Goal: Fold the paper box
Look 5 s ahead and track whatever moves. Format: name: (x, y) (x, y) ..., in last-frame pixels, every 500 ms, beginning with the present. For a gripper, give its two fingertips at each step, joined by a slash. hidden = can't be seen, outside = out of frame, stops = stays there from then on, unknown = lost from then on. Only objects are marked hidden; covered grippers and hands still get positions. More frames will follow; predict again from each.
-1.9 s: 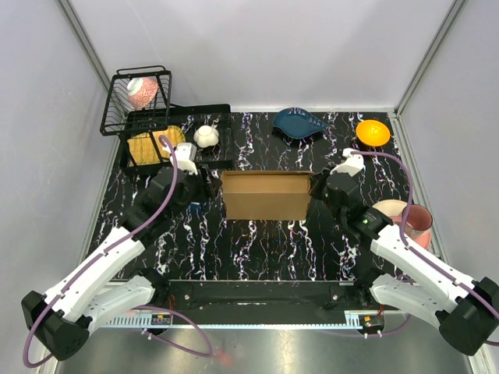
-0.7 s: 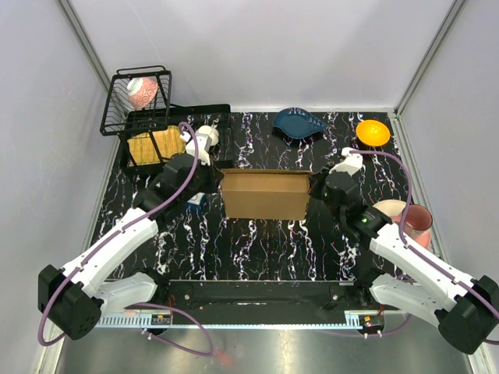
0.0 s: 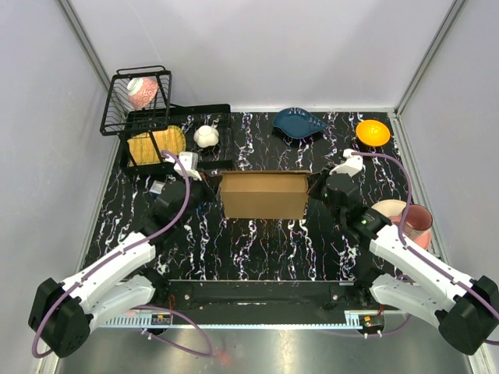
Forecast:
brown cardboard box: (264, 195) (264, 194) (262, 194) (263, 193) (263, 192) (260, 176) (262, 179) (264, 184) (264, 185) stops
robot's right gripper: (308, 178)/(308, 178) (308, 178)/(308, 178) (306, 179)/(307, 179) (306, 190)/(312, 192) (309, 188)/(317, 189) (308, 178)/(320, 179) (310, 162)/(323, 162) (306, 159)/(317, 159) (306, 162)/(314, 162) (309, 163)/(309, 163) (312, 176)/(312, 176)

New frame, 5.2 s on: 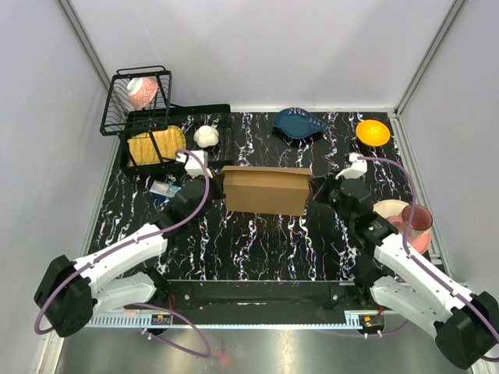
robot's left gripper: (223, 176)/(223, 176) (224, 176)/(224, 176) (224, 176)/(224, 176) (225, 175)/(225, 175) (224, 175)/(225, 175) (199, 185)/(218, 186) (188, 163)/(206, 162) (225, 165)/(225, 165) (229, 170)/(229, 170) (234, 168)/(234, 168) (232, 177)/(232, 177)
robot's right gripper: (311, 180)/(311, 180) (311, 182)/(312, 182) (323, 191)/(328, 193) (303, 155)/(306, 156) (295, 169)/(295, 169) (292, 168)/(292, 168) (292, 168)/(292, 168) (292, 168)/(292, 168) (294, 171)/(294, 171) (300, 172)/(300, 172) (303, 173)/(303, 173)

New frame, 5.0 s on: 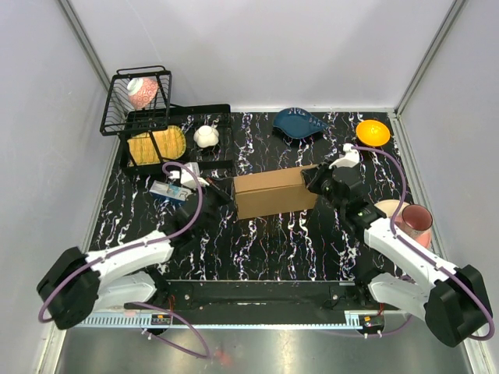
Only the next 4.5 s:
brown cardboard box: (276, 192) (276, 192) (276, 192) (276, 192) (278, 194) (272, 198) (267, 200) (267, 200) (265, 197) (266, 194)
robot's left gripper: (230, 177)/(230, 177) (237, 176)/(237, 176) (252, 177)/(252, 177) (240, 154)/(240, 154) (250, 184)/(250, 184) (247, 193)/(247, 193) (227, 221)/(227, 221) (208, 207)/(217, 204) (201, 206)/(215, 201) (193, 209)/(211, 203)
robot's right gripper: (303, 174)/(303, 174) (303, 174)/(303, 174) (303, 173)/(303, 173) (302, 173)/(302, 173) (301, 177)/(306, 178) (314, 187)/(321, 189) (319, 218)/(325, 219) (306, 219)/(317, 223) (301, 197)/(312, 202) (308, 178)/(320, 183)

